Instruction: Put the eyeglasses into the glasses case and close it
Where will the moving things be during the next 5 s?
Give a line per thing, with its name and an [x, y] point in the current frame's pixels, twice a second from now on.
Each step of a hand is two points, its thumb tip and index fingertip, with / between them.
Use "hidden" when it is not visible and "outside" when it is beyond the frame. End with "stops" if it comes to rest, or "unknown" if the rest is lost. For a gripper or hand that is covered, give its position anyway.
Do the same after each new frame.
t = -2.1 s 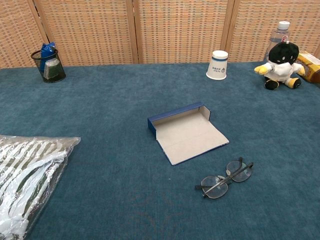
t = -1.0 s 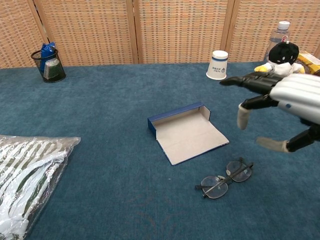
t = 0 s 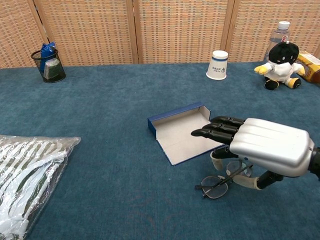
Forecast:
dark-framed eyeglasses: [226, 179] [226, 178] [226, 176] [222, 162] [210, 129] [199, 121] [198, 123] [197, 123] [193, 125] [190, 129] [190, 129]
five-fingered robot hand: [233, 179]/[219, 170] [231, 181]/[221, 173] [231, 180]/[229, 175] [226, 169]/[226, 163] [213, 135]/[215, 130] [203, 123]/[204, 119] [202, 126]/[202, 121] [202, 126]/[200, 123] [198, 127]/[190, 121] [192, 128]/[173, 111] [190, 112]/[166, 96]

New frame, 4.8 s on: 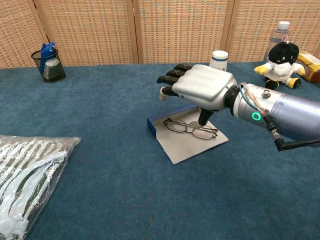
dark-framed eyeglasses: [190, 129] [190, 129] [190, 129] [192, 130] [199, 138] [203, 143] [203, 143] [203, 143] [202, 142] [197, 140] [197, 140]
blue glasses case: [186, 132] [186, 132] [186, 132] [187, 133] [193, 141] [197, 145] stops
five-fingered robot hand: [190, 125]/[163, 100] [190, 93]/[169, 89] [182, 82]/[166, 91] [186, 94]/[171, 104] [208, 99]/[194, 112] [214, 108]/[191, 93] [209, 149]/[171, 98] [211, 158]/[174, 111] [213, 156]/[178, 111] [215, 143]/[185, 98] [208, 143]/[173, 98]

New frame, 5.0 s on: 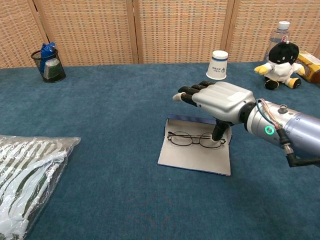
dark-framed eyeglasses: [197, 140] [197, 140] [200, 134] [201, 132] [201, 132] hidden hidden hidden [202, 130] [202, 126] [202, 124]
blue glasses case: [197, 145] [197, 145] [197, 145] [197, 145] [197, 145] [197, 145] [197, 145] [197, 145] [197, 141] [197, 132] [198, 127]
five-fingered robot hand: [208, 143]/[173, 98] [194, 142]/[167, 99] [194, 138]/[168, 94] [197, 153]/[164, 105] [198, 173]/[159, 123] [195, 176]/[159, 129] [193, 173]/[159, 131] [193, 174]/[161, 135] [194, 167]/[166, 134] [194, 149]/[171, 118] [194, 140]/[179, 118]

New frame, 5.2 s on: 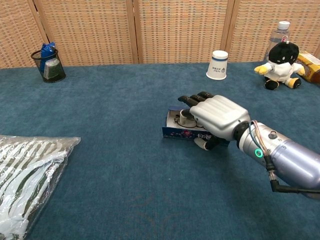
dark-framed eyeglasses: [202, 124] [202, 126] [203, 138] [209, 143] hidden hidden hidden hidden hidden hidden hidden
blue glasses case: [198, 127] [199, 129] [202, 137] [209, 144] [210, 141] [208, 137] [208, 140] [208, 140] [208, 140] stops
five-fingered robot hand: [195, 140]/[182, 124] [197, 143]/[198, 137] [206, 149]/[207, 143] [218, 146]/[218, 137] [212, 141]/[209, 132] [208, 135]/[194, 119] [207, 135]/[175, 99] [219, 153]/[180, 116] [209, 155]/[178, 123] [213, 153]/[181, 120] [228, 143]/[188, 97]

